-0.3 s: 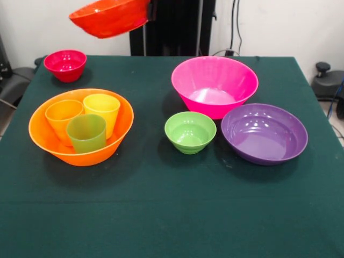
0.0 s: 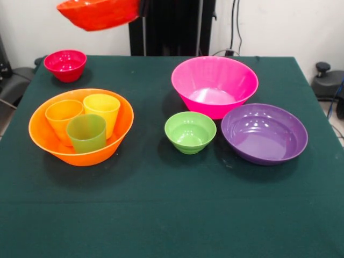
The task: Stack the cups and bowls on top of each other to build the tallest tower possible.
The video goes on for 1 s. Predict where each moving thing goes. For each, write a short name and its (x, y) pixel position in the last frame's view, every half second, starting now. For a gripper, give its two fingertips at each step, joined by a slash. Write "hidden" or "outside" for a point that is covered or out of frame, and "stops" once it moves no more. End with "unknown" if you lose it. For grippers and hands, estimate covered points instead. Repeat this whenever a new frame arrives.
red bowl: (99, 11) (87, 2) (82, 1)
gripper: (142, 17)/(142, 17) outside outside

